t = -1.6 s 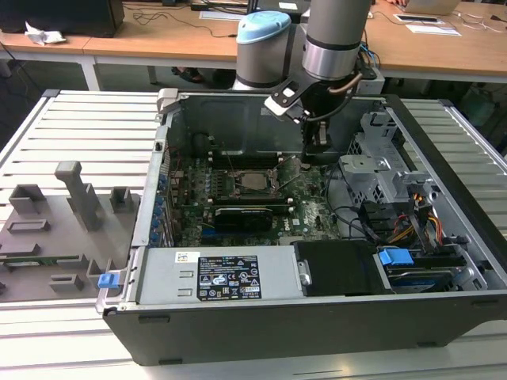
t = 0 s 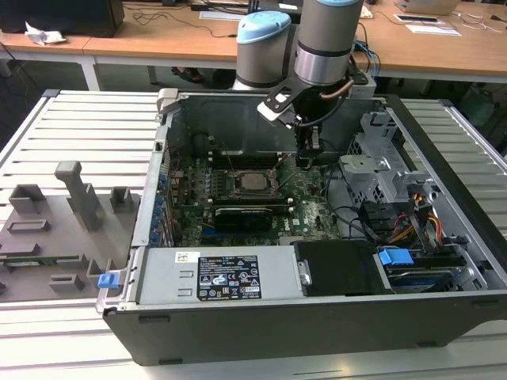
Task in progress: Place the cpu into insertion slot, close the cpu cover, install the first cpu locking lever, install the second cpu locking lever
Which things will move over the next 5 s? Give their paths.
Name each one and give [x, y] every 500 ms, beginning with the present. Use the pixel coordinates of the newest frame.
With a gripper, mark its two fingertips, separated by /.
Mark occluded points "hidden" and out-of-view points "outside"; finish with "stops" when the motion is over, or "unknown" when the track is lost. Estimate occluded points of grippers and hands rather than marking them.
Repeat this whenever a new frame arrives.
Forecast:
metal cpu socket cover: [284, 170] [283, 170] [282, 170] [282, 170] [281, 169] [279, 169] [278, 169] [276, 169] [275, 169] stops
gripper: [302, 166]/[302, 166] [301, 166]/[301, 166] [300, 166]/[300, 166] [298, 166]/[298, 166] [297, 166]/[297, 166] [295, 166]/[295, 166] [293, 166]/[293, 166] [292, 166]/[292, 166] [289, 167]/[289, 166] [286, 167]/[286, 167] [283, 167]/[283, 167]

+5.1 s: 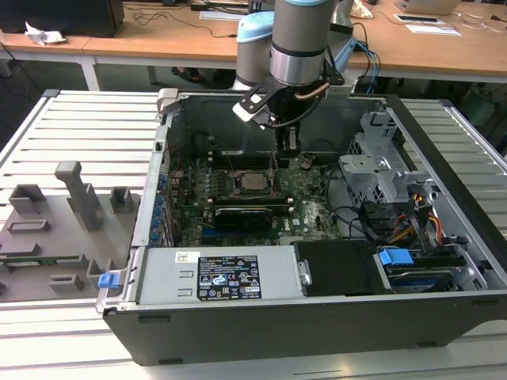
metal cpu socket cover: [272, 169] [256, 182] stops
gripper: [283, 167]/[283, 167] [280, 167]/[280, 167] [279, 167]/[279, 167] [277, 167]/[277, 167] [276, 168]/[276, 167] [274, 168]/[274, 168] [273, 168]/[273, 168] [271, 169]/[271, 168] [268, 170]/[268, 170] [266, 171]/[266, 171] [263, 171]/[263, 171]

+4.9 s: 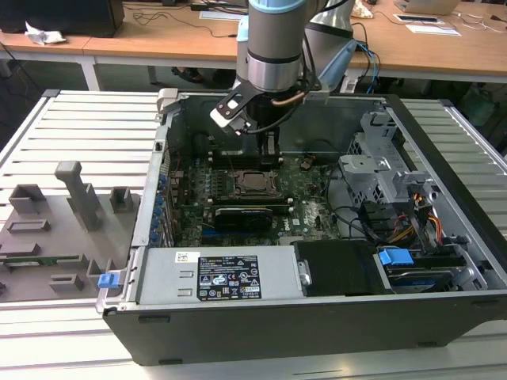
gripper: [264, 171]/[264, 171] [260, 171]/[260, 171] [258, 171]/[258, 171] [257, 172]/[257, 171] [255, 172]/[255, 171] [255, 170]/[255, 170] [256, 165]/[256, 165] [256, 160]/[256, 160] stops

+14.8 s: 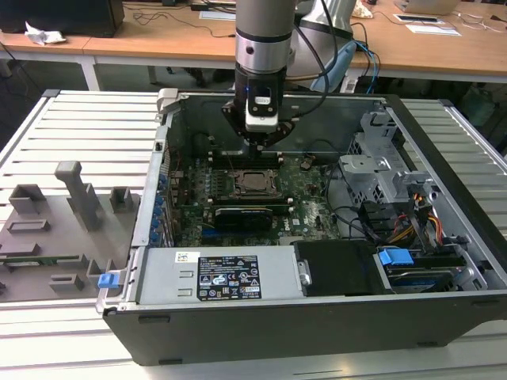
gripper: [255, 158]/[254, 158] [255, 158]/[254, 158] [255, 158]/[254, 158] [254, 158]/[254, 158] [254, 158]/[254, 158] [254, 158]/[254, 158] [254, 158]/[253, 158] [253, 158]/[253, 158] [253, 158]/[253, 158] [251, 158]/[251, 158] [244, 158]/[244, 158]

